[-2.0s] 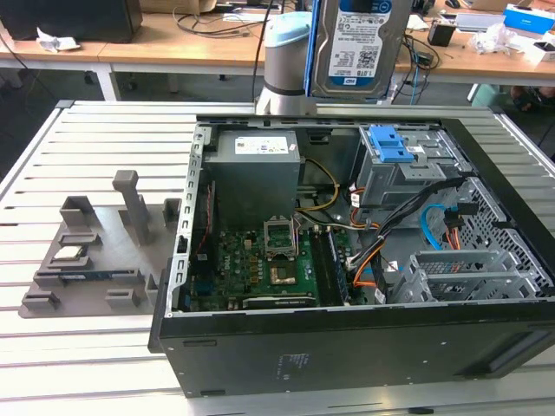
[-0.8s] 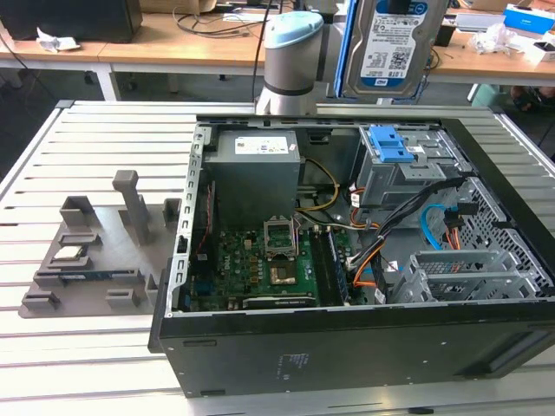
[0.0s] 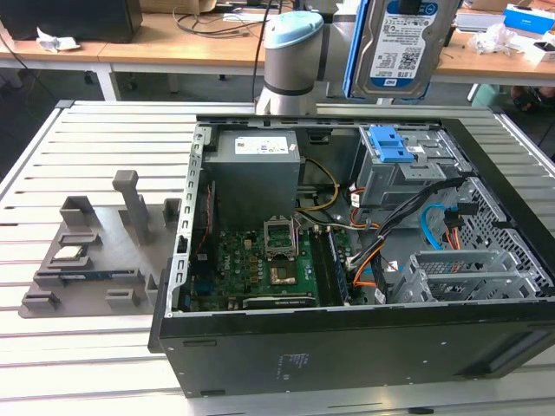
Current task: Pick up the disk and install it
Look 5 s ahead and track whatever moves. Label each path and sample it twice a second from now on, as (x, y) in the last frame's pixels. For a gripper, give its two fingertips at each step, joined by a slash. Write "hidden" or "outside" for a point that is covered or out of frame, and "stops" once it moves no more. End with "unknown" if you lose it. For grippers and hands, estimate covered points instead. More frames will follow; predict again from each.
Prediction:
hard disk in blue caddy: (402, 33) (405, 37) (408, 41) (411, 45) (413, 49) (417, 53) (422, 58) (426, 63) (429, 67) (433, 71) (437, 76)
black robot gripper: (408, 13)/(404, 7) (412, 17)/(407, 10) (415, 20)/(410, 14) (418, 24)/(413, 17) (421, 29)/(416, 22) (424, 33)/(419, 26) (430, 39)/(424, 31) (434, 43)/(429, 35) (437, 47)/(432, 39) (441, 52)/(436, 44) (446, 56)/(440, 49)

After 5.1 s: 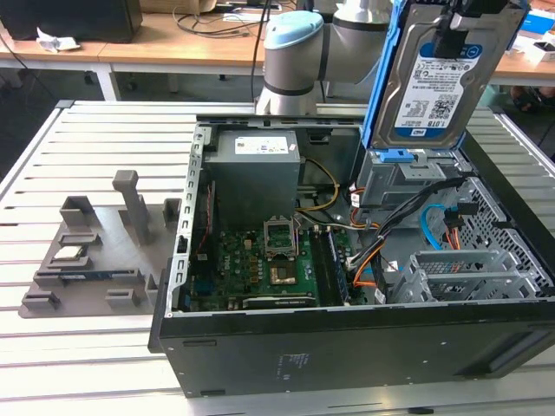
hard disk in blue caddy: (438, 77) (443, 83) (447, 88) (452, 93) (458, 100) (463, 106) (467, 111) (472, 117) (478, 124) (483, 130) (488, 136)
black robot gripper: (447, 57)/(441, 49) (452, 63)/(446, 55) (457, 69)/(451, 60) (462, 75)/(455, 66) (469, 82)/(462, 73) (474, 87)/(467, 78) (478, 92)/(471, 82) (484, 99)/(476, 88) (490, 106)/(483, 95) (496, 113)/(488, 102) (501, 119)/(493, 107)

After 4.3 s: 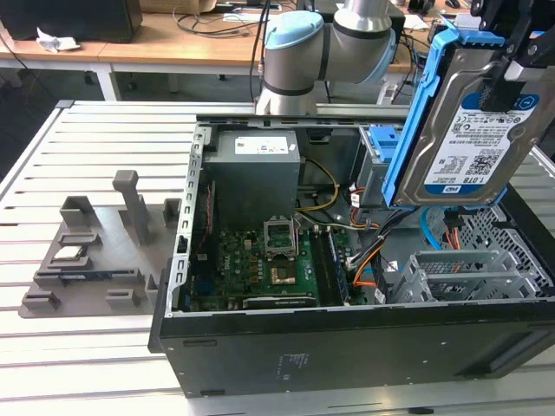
hard disk in blue caddy: (481, 128) (486, 134) (491, 139) (495, 145) (500, 151) (505, 156) (507, 159) (507, 159) (511, 160) (522, 161) (532, 164)
black robot gripper: (494, 111)/(487, 100) (499, 116)/(491, 105) (504, 122)/(496, 111) (509, 127)/(500, 116) (515, 134)/(505, 122) (520, 140)/(511, 128) (523, 143)/(513, 131) (523, 143)/(513, 131) (527, 143)/(517, 131) (538, 145)/(528, 133) (550, 147)/(539, 135)

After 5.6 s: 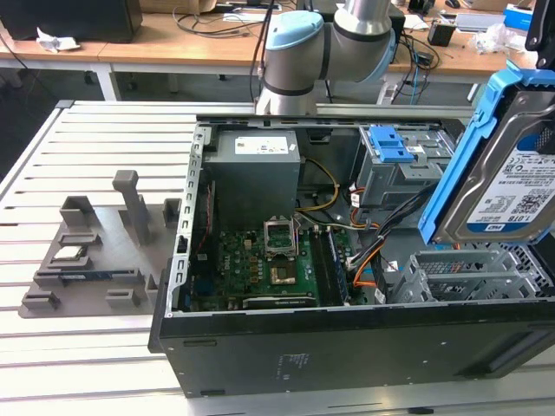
hard disk in blue caddy: (536, 169) (536, 173) (535, 177) (534, 180) (532, 184) (531, 190) (528, 197) (522, 195) (515, 189) (515, 193) (514, 198)
black robot gripper: (553, 153)/(542, 141) (553, 158)/(541, 146) (552, 162)/(541, 150) (550, 166)/(539, 154) (549, 170)/(537, 158) (546, 176)/(536, 164) (544, 184)/(533, 171) (538, 183)/(528, 170) (530, 175)/(520, 163) (529, 180)/(520, 168) (528, 185)/(519, 173)

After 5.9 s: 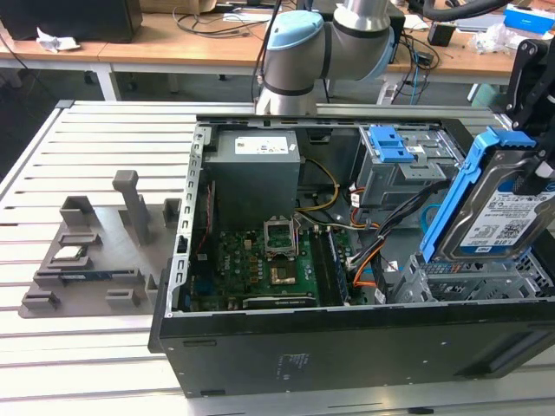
hard disk in blue caddy: (513, 205) (513, 206) (510, 210) (506, 216) (501, 222) (496, 228) (492, 235) (488, 239) (484, 244) (483, 245) (469, 264)
black robot gripper: (527, 194)/(518, 182) (527, 195)/(517, 183) (524, 199)/(515, 186) (520, 205)/(512, 192) (515, 212)/(506, 199) (509, 219)/(501, 206) (503, 226)/(495, 214) (499, 231)/(491, 218) (495, 235)/(487, 223) (493, 237)/(486, 225) (490, 234)/(483, 224)

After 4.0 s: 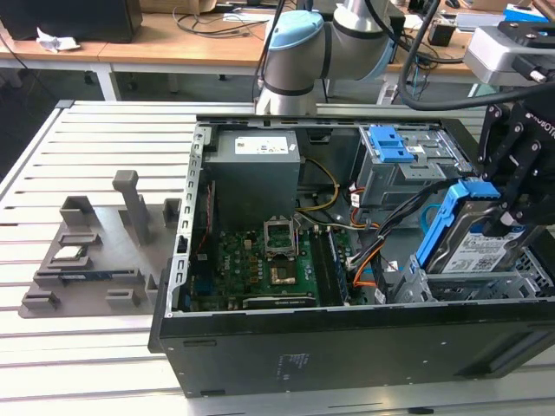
hard disk in blue caddy: (484, 244) (483, 245) (469, 264) (447, 293) stops
black robot gripper: (495, 235)/(487, 223) (493, 237)/(486, 225) (490, 234)/(483, 224) (485, 228)/(480, 219) (491, 221)/(486, 213) (491, 215)/(486, 209) (486, 212)/(481, 207) (478, 213)/(474, 208) (474, 214)/(470, 209) stops

